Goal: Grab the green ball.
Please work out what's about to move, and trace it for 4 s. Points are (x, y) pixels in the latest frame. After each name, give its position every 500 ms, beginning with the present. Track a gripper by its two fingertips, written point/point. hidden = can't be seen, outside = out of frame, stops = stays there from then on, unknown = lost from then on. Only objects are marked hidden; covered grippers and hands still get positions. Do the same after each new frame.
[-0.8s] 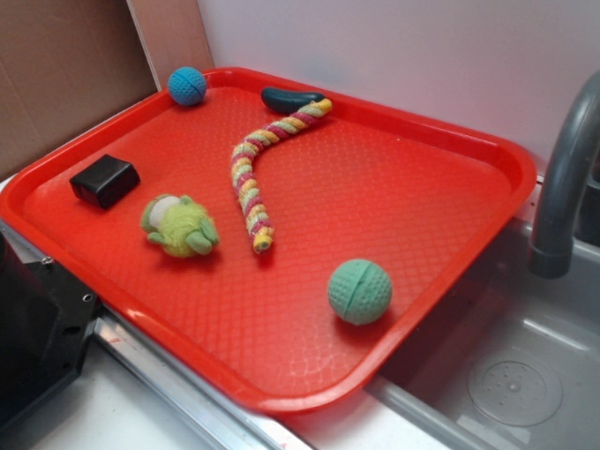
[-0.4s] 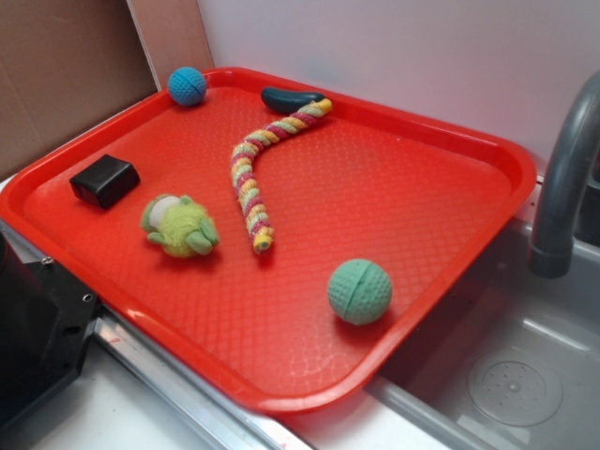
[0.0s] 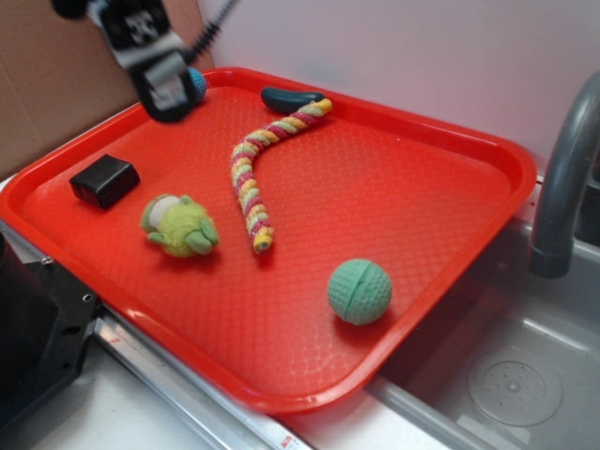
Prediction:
green dimpled ball: (360, 292) (360, 292) (360, 292) (363, 290) (378, 284) (307, 224) (175, 106) (114, 16) (120, 0)
robot's right gripper: (151, 69)/(177, 102) (274, 209)/(270, 270) (304, 251)/(305, 316) (329, 285)/(330, 351) (398, 289)/(392, 349) (354, 293)/(351, 333) (172, 119)/(183, 144) (116, 26)/(138, 38) (124, 7)/(152, 15)

